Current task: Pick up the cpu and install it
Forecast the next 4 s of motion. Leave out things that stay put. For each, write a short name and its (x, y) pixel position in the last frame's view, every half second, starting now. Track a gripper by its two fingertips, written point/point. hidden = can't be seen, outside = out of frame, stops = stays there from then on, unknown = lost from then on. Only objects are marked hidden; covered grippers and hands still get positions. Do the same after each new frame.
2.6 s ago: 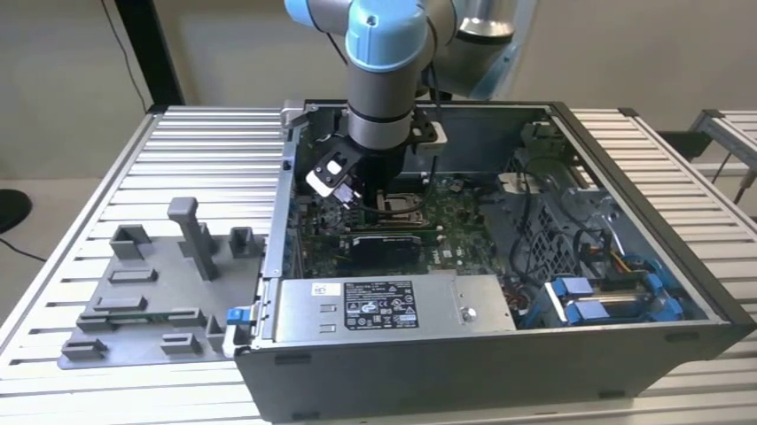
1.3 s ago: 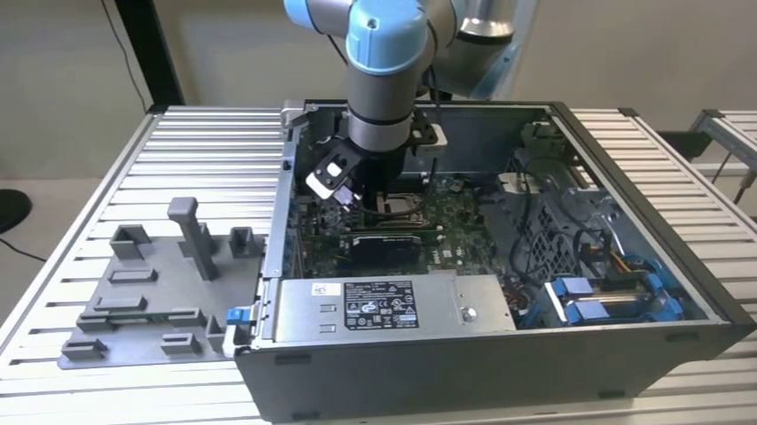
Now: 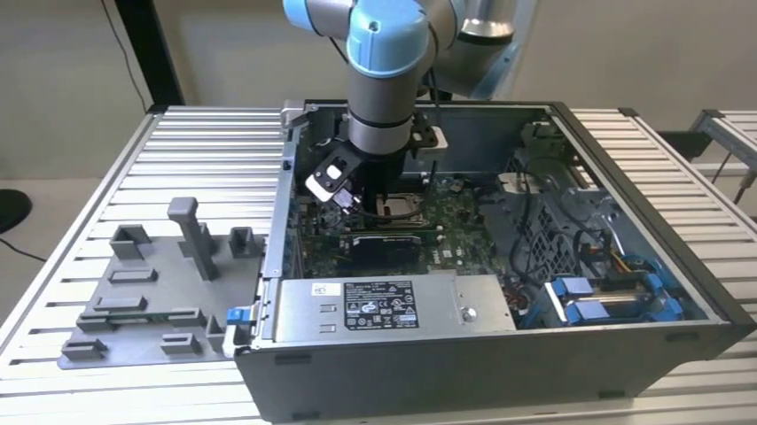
gripper: (368, 225)/(368, 225) (368, 226)/(368, 226) (368, 227)/(368, 227) (367, 221)/(367, 221) (368, 211)/(368, 211) (369, 203)/(369, 203) stops

